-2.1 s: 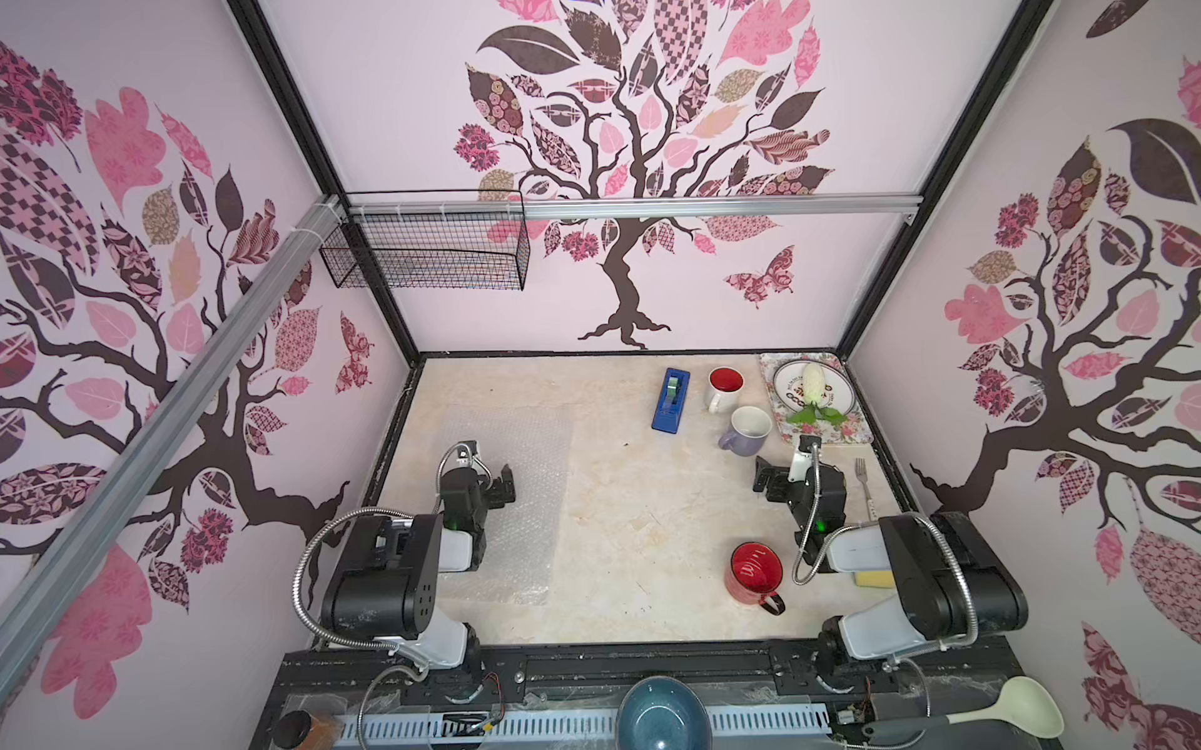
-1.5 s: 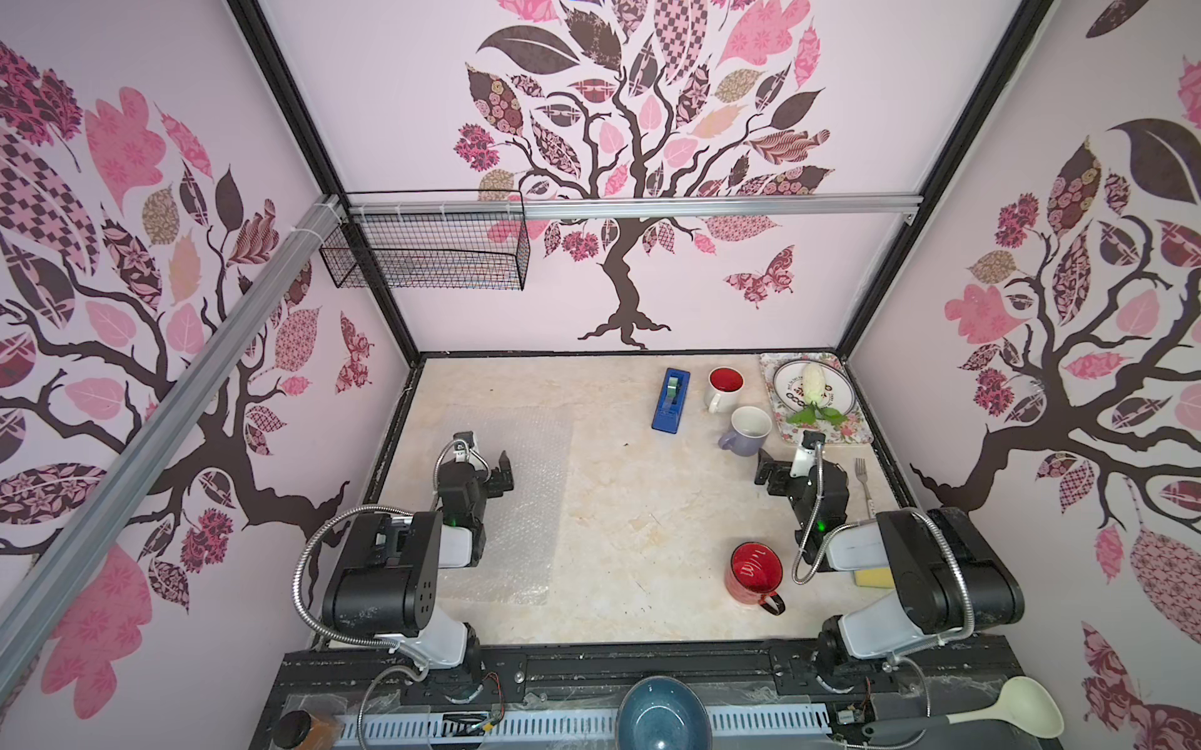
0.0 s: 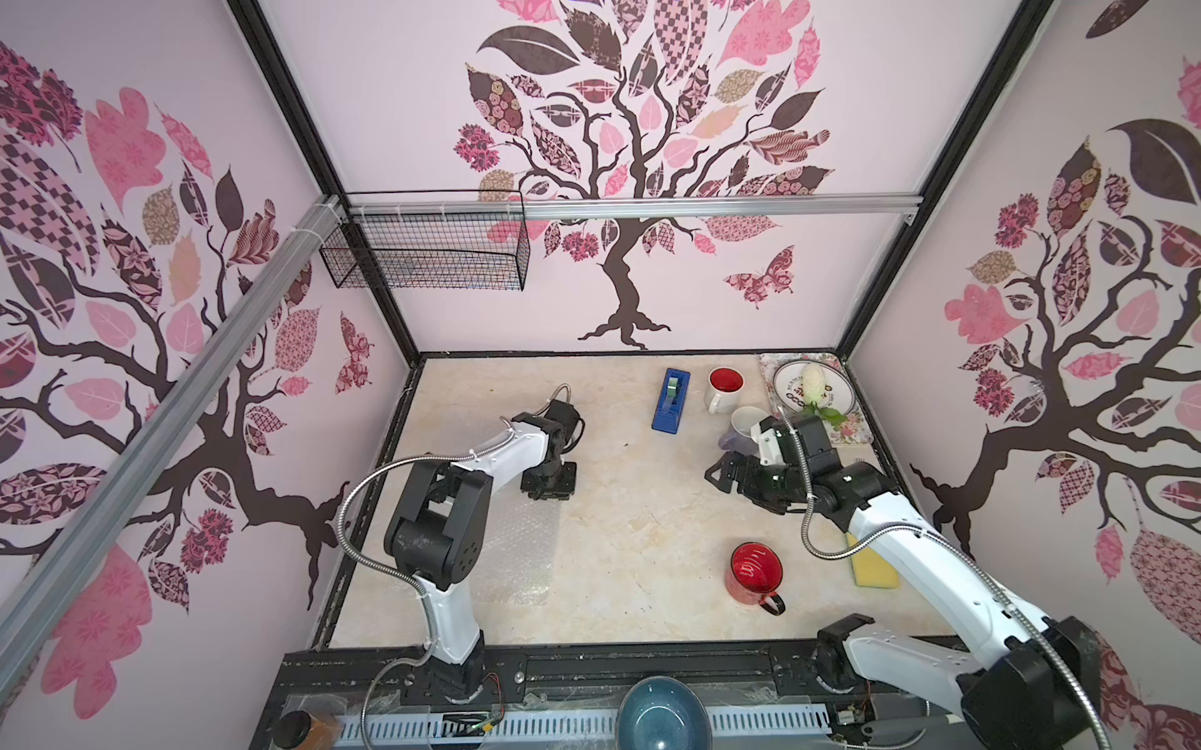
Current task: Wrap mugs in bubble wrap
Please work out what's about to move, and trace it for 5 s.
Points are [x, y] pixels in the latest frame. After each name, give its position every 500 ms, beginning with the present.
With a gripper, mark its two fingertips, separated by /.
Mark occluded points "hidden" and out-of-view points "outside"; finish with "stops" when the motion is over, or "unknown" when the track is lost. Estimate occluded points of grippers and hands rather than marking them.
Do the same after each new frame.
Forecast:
red mug: [754, 574] [754, 574] [754, 574] [754, 574] [754, 574] [754, 574] [754, 574] [752, 568] [748, 554] [726, 500] [619, 478]
clear bubble wrap sheet: [495, 502] [497, 499] [585, 491] [600, 495] stops
robot's left gripper: [545, 496]/[562, 496] [546, 477]/[547, 477] [644, 490]/[645, 490] [634, 463]/[660, 456] [551, 521]/[577, 510] [556, 526]/[580, 516] [560, 526]/[582, 517] [562, 513]/[585, 505] [553, 489]/[579, 481] [537, 464]/[570, 454] [498, 467]/[534, 452]
robot's right gripper: [706, 476]/[742, 489] [706, 472]/[741, 484] [733, 454]/[774, 469] [756, 522]/[802, 537] [766, 560]/[793, 569] [764, 570]/[784, 575] [762, 562]/[778, 566] [761, 562]/[775, 566] [766, 558]/[769, 559] [759, 509]/[762, 510] [638, 475]/[642, 475]

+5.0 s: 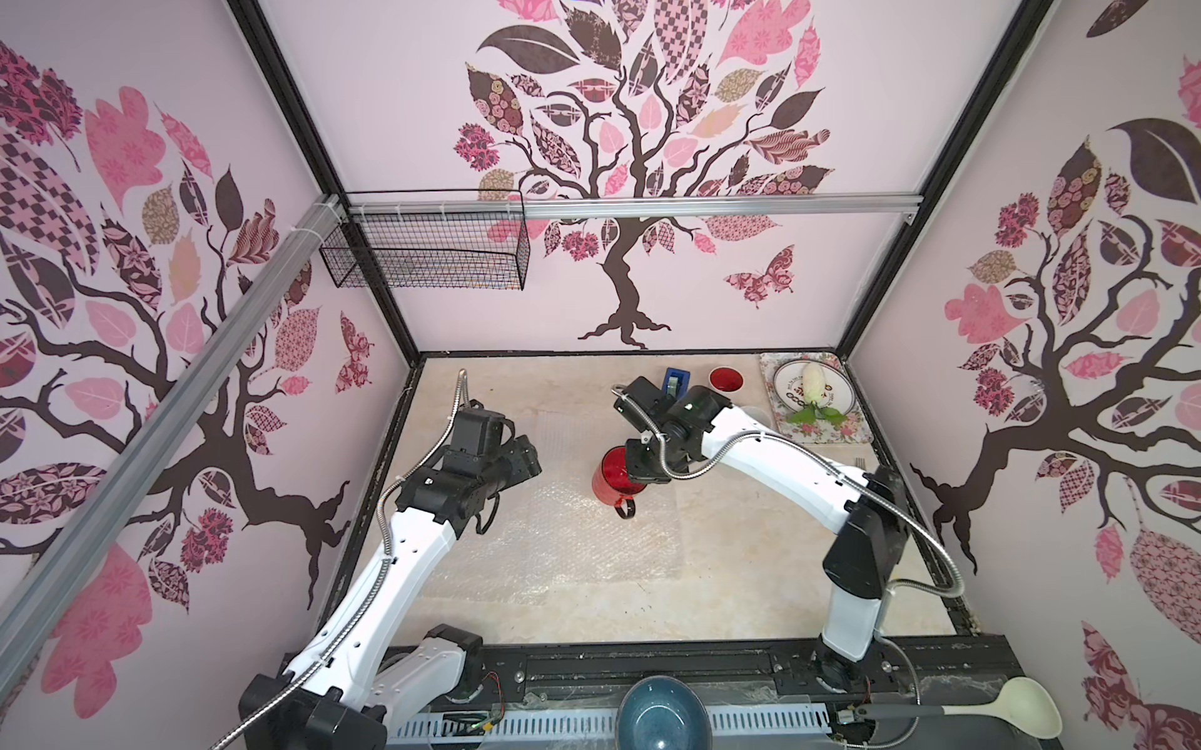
robot's left gripper: [498, 467]/[534, 452] [499, 491]/[534, 476] [504, 491]/[538, 476] [511, 490]/[545, 475] [542, 481]/[571, 469] [544, 480]/[573, 468] [538, 474]/[569, 466] [539, 455]/[570, 450] [558, 476]/[588, 474] [567, 492]/[596, 491] [569, 483]/[597, 481]
robot's right gripper: [638, 475]/[642, 475] [625, 473]/[628, 473] [626, 478]/[630, 478] [627, 460]/[663, 459] [683, 562]/[710, 564] [671, 575]/[693, 578] [666, 552]/[666, 552] [628, 484]/[628, 484] [613, 466]/[613, 466] stops

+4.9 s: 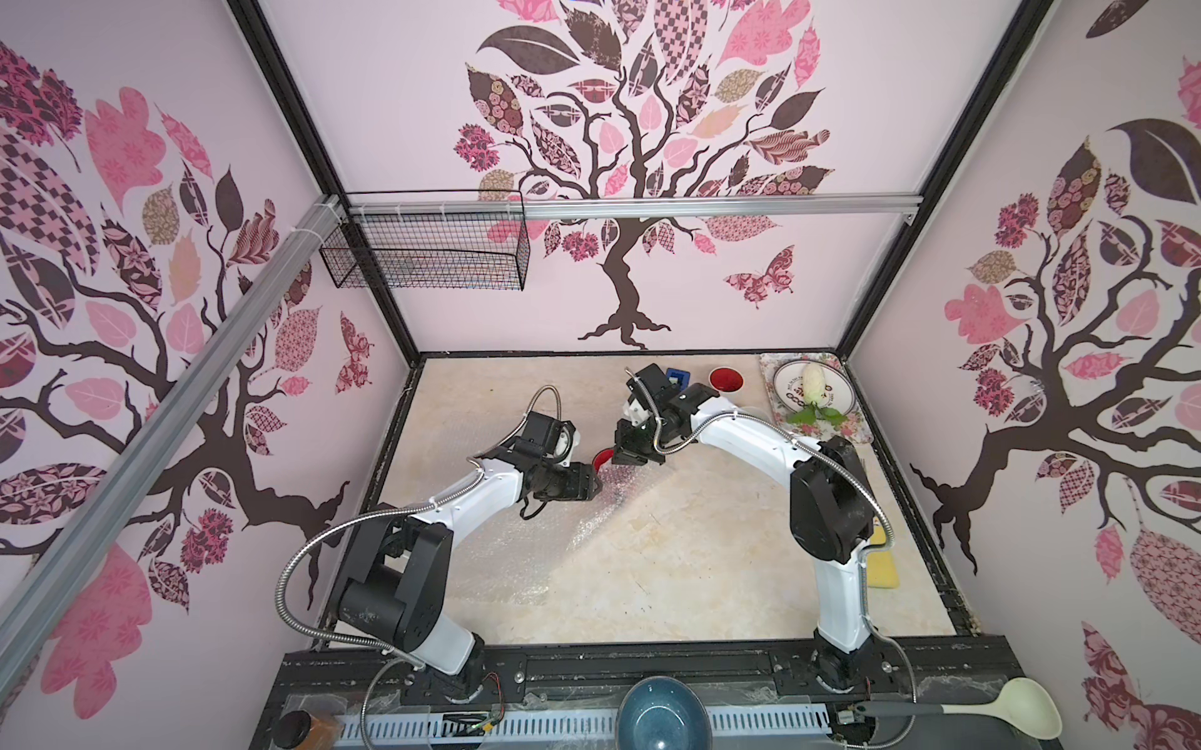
red mug: [612, 474] [614, 472] [611, 472] [608, 472] [609, 472] [618, 473] [640, 474] [681, 502] stops
clear bubble wrap sheet: [585, 482] [585, 482] [585, 482] [585, 482] [585, 482] [589, 482] [602, 484] [644, 502] stops
robot's left gripper: [571, 488]/[600, 487] [578, 479]/[606, 476] [581, 478]/[607, 475] [577, 476]/[602, 473] [577, 477]/[602, 474] [573, 464]/[598, 458] [519, 441]/[545, 428] [554, 475]/[579, 465] [572, 469]/[595, 459] [594, 454]/[597, 452] [601, 435]/[602, 434]
robot's right gripper: [612, 458]/[613, 458] [617, 455]/[617, 455] [609, 451]/[628, 457] [642, 464]/[678, 478] [627, 467]/[659, 480] [626, 476]/[647, 482] [655, 480]/[659, 480] [697, 511]/[701, 511] stops

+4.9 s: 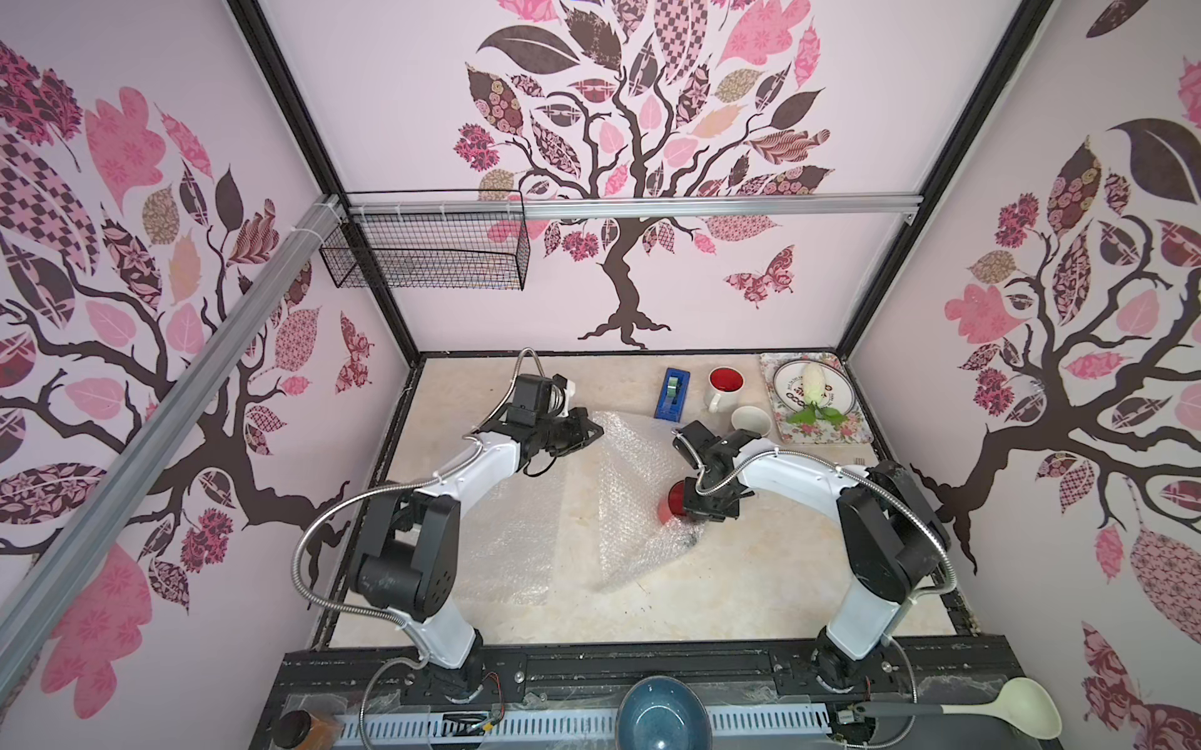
clear bubble wrap sheet: [647, 493] [649, 501] [653, 510] stops
robot's left gripper: [600, 431]/[601, 431] [625, 455]/[626, 455] [655, 502]/[656, 502] [658, 512]/[658, 512] [666, 490]/[667, 490] [671, 499]/[672, 500] [677, 498]/[678, 498] [681, 508]/[682, 508] [683, 509]/[684, 509] [673, 485]/[684, 485] [652, 474]/[667, 475]
robot's right gripper: [694, 516]/[701, 517] [689, 516]/[699, 517] [682, 515]/[695, 518] [680, 513]/[698, 517] [679, 508]/[699, 514] [680, 499]/[704, 507] [681, 487]/[713, 501] [678, 492]/[709, 508] [676, 492]/[703, 506] [684, 506]/[704, 515] [684, 508]/[703, 517]

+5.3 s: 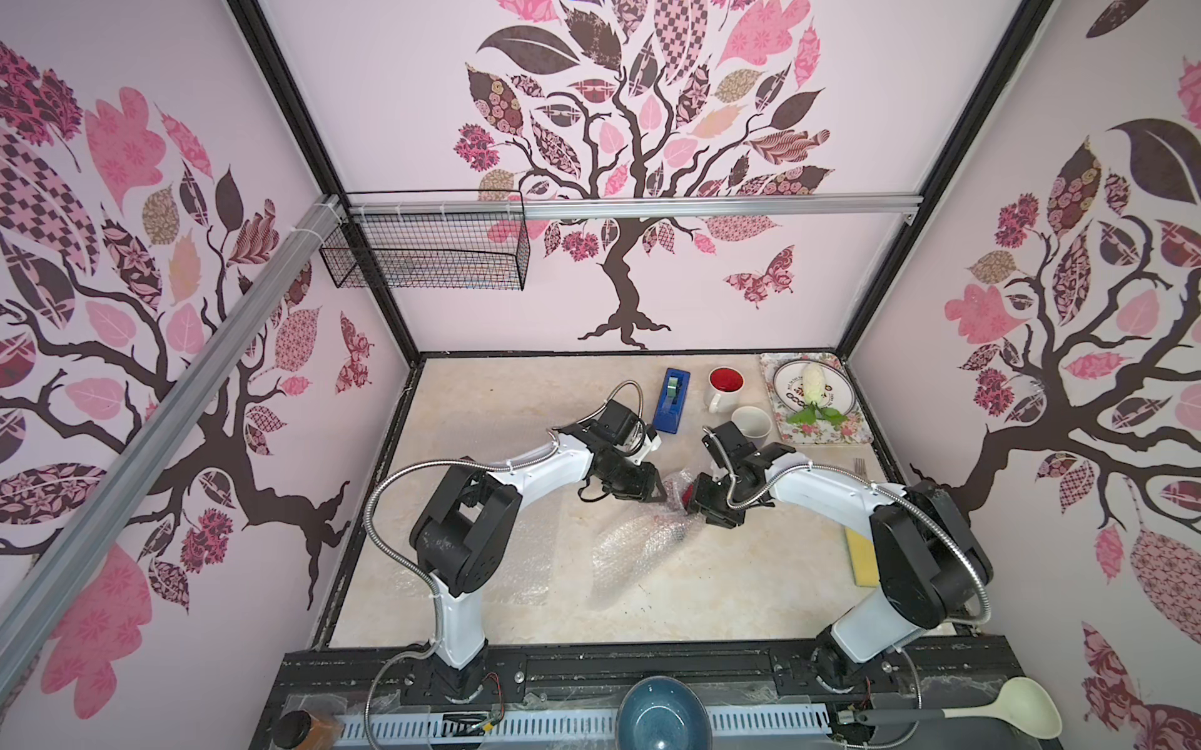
robot's left gripper: [650, 497]/[664, 498] [652, 502]/[665, 504] [656, 499]/[669, 502] [657, 498]/[671, 501] [657, 498]/[670, 501] [654, 498]/[667, 501] [655, 497]/[668, 499] [659, 494]/[672, 496] [665, 477]/[678, 477] [664, 476]/[680, 476] [657, 495]/[675, 497]
robot's right gripper: [684, 509]/[704, 518] [700, 469]/[734, 484] [710, 452]/[740, 461] [713, 454]/[733, 462] [730, 462]/[731, 462] [736, 461]/[736, 461] [704, 489]/[704, 489] [696, 493]/[696, 493] [689, 488]/[689, 488] stops

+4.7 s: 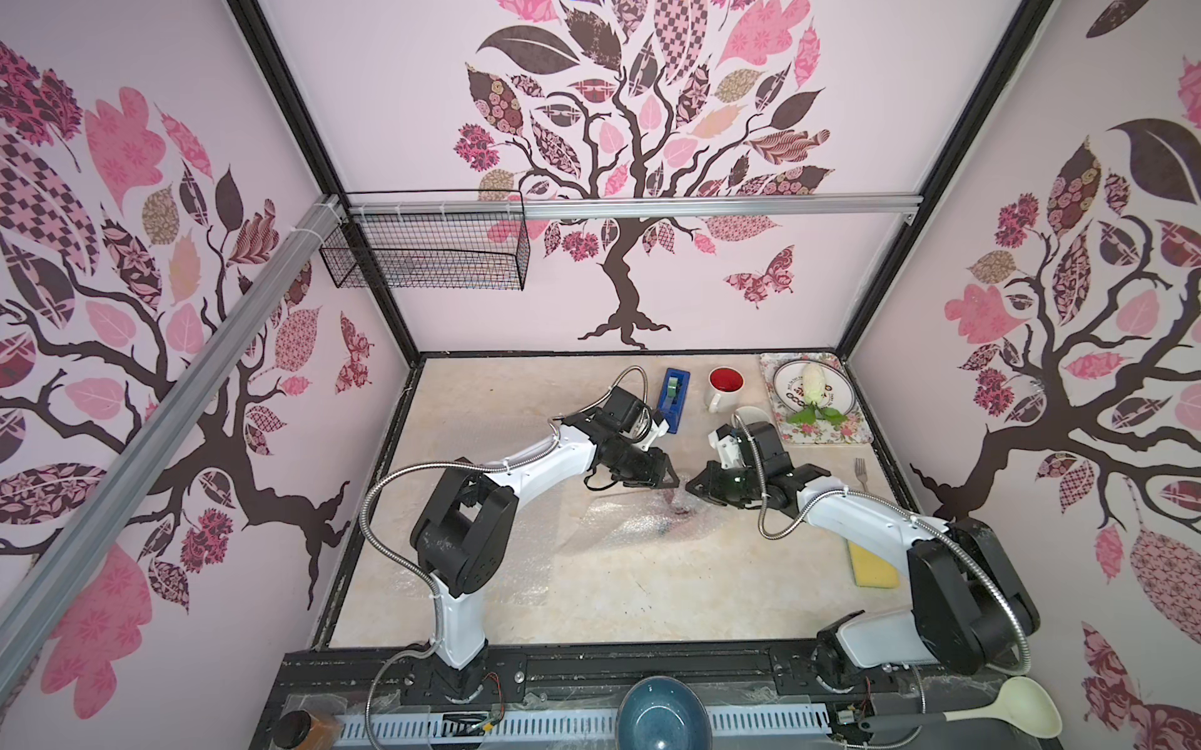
robot's right gripper: [687, 486]/[687, 486] [685, 487]/[685, 487] [683, 466]/[700, 473] [703, 463]/[730, 473] [720, 469]/[738, 473] [726, 465]/[726, 465] [687, 485]/[688, 485] [682, 501]/[682, 501] stops

